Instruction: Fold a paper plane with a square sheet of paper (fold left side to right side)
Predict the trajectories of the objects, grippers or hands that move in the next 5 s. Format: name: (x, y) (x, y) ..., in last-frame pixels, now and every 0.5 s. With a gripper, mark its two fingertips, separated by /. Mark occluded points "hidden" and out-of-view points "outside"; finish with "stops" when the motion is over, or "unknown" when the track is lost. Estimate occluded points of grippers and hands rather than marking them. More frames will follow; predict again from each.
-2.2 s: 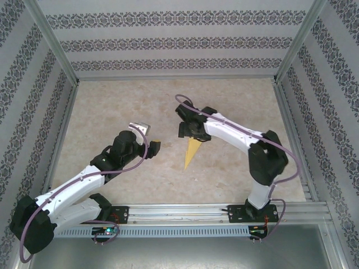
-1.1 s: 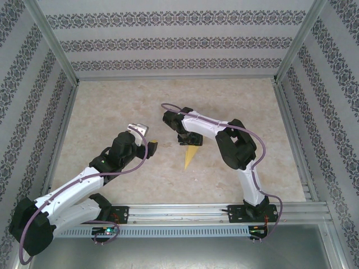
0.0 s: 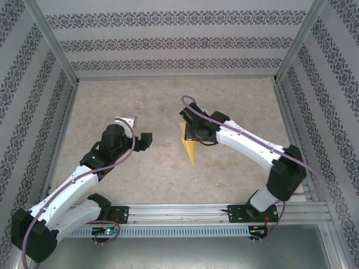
yellow paper plane: (189, 140) (183, 139) (175, 140) (170, 145) stops
robot's left gripper: (131, 129)/(149, 133) (133, 133)/(146, 130) (140, 134)/(147, 132) (141, 136)/(148, 133) (143, 138)/(150, 135) (143, 137)/(150, 134) (136, 133)/(147, 130) (124, 134)/(139, 132) (123, 142)/(139, 140) (124, 146)/(139, 144) (124, 146)/(139, 144)
robot's right gripper: (195, 134)/(195, 134) (191, 134)/(191, 134) (180, 139)/(180, 139) (176, 142)/(176, 142) (177, 142)/(177, 142) (176, 142)/(179, 143) (180, 139)/(188, 141) (185, 145)/(203, 145) (169, 153)/(185, 150) (166, 152)/(178, 150) (170, 151)/(178, 151)

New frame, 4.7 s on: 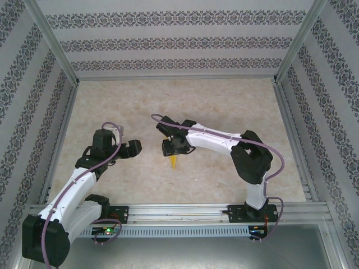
yellow paper plane: (172, 146) (172, 146) (172, 146) (172, 146) (172, 146) (173, 142) (184, 117) (186, 110) (187, 113) (187, 114) (187, 116)
robot's left gripper: (124, 146)/(139, 144) (124, 146)/(139, 144) (124, 146)/(139, 145) (124, 147)/(139, 145) (124, 147)/(139, 145) (123, 147)/(139, 145) (123, 138)/(140, 138) stops
robot's right gripper: (168, 152)/(177, 151) (170, 153)/(177, 152) (170, 153)/(175, 152) (171, 153)/(174, 153) (171, 154)/(173, 154) (173, 152)/(173, 152) (184, 123)/(184, 123) (186, 118)/(186, 118) (188, 122)/(188, 122) (185, 122)/(190, 122) (185, 123)/(191, 123)

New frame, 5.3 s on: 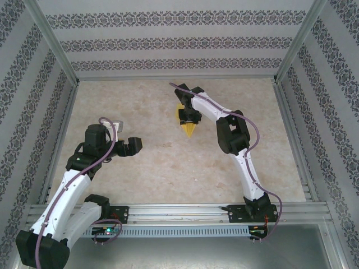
robot's left gripper: (123, 141)/(141, 141) (124, 141)/(141, 142) (124, 141)/(141, 141) (116, 136)/(134, 135) (112, 134)/(131, 131) (110, 132)/(129, 129) (109, 132)/(128, 128) (108, 132)/(127, 128) (103, 135)/(122, 131) (106, 133)/(125, 133) (110, 132)/(129, 133)
robot's right gripper: (186, 124)/(192, 124) (186, 124)/(193, 124) (185, 123)/(195, 123) (190, 123)/(210, 122) (211, 124)/(231, 126) (239, 127)/(260, 132) (243, 137)/(264, 142) (237, 129)/(256, 131) (235, 121)/(254, 123) stops

